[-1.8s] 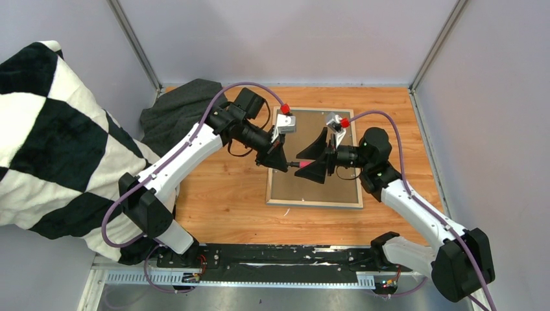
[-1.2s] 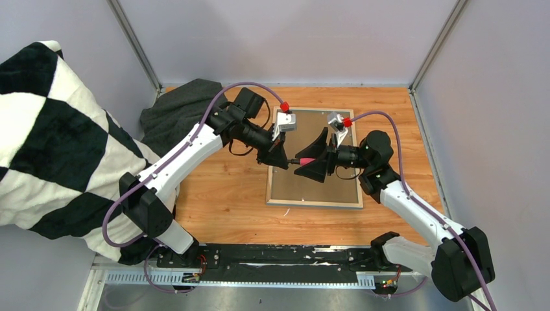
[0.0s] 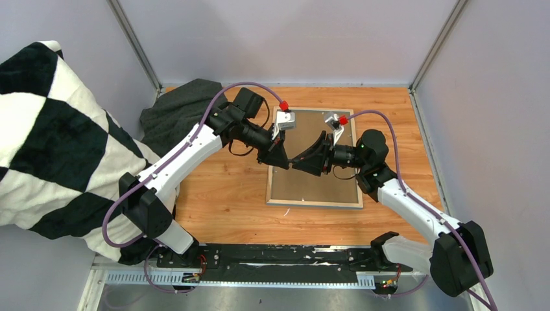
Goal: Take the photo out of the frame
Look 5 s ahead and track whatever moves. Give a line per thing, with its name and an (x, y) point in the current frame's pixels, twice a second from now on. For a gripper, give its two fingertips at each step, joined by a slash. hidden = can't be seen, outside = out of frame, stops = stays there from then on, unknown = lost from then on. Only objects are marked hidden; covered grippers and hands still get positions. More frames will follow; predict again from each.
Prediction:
wooden picture frame: (315, 156) (315, 156) (315, 156) (315, 156) (315, 156) (315, 156) (315, 156) (312, 157) (304, 157) (297, 158) (295, 158)
pink-handled screwdriver: (296, 162) (307, 155) (319, 148) (344, 158) (352, 167) (354, 170) (354, 171) stops
robot's left gripper: (289, 166)/(289, 166) (290, 167)/(290, 167) (269, 137)/(277, 156) (251, 132)/(266, 150) (255, 134)/(273, 145) (261, 120)/(280, 127) (259, 110)/(279, 117) (257, 114)/(276, 121) (244, 125)/(256, 126) (240, 138)/(250, 140) (233, 131)/(248, 137)
robot's right gripper: (292, 165)/(293, 159) (292, 163)/(292, 160) (305, 149)/(307, 145) (342, 158)/(346, 154) (353, 165)/(356, 161) stops

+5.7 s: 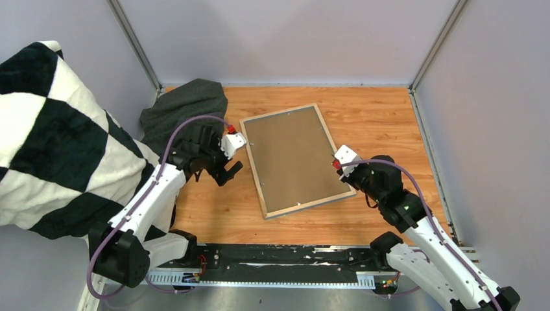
wooden picture frame: (295, 158) (295, 158) (295, 158) (295, 158) (295, 158) (295, 158) (295, 162) (303, 161) (313, 153) stops
pink-handled screwdriver: (347, 180) (343, 178) (339, 175) (332, 145) (330, 134) (331, 134) (330, 134) (330, 136) (332, 133) (332, 126) (332, 125)
robot's left gripper: (219, 156)/(233, 176) (223, 160)/(234, 182) (246, 140)/(257, 161) (273, 121)/(288, 135) (261, 104)/(278, 113) (261, 111)/(276, 118) (259, 120)/(269, 122) (259, 127)/(263, 127) stops
robot's right gripper: (344, 166)/(348, 162) (340, 169)/(343, 164) (341, 168)/(344, 164) (330, 141)/(334, 138) (331, 135)/(334, 132) (331, 136)/(334, 133) (330, 135)/(334, 133) (330, 135)/(334, 133) (332, 138)/(336, 136) (330, 127)/(333, 124) (332, 125)/(335, 122)

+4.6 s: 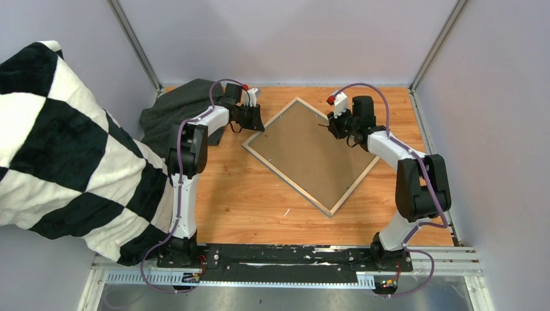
wooden picture frame: (313, 153) (313, 153) (313, 153) (315, 156) (317, 159) (317, 160) (317, 161) (315, 164) (314, 167) (313, 170) (313, 173)
robot's left gripper: (261, 129)/(263, 130) (261, 129)/(263, 130) (261, 130)/(264, 130) (260, 138)/(262, 139) (259, 147)/(263, 148) (268, 120)/(273, 121) (272, 122)/(278, 123) (276, 122)/(279, 122) (270, 132)/(272, 132) (270, 135)/(272, 136) (270, 136)/(272, 137)

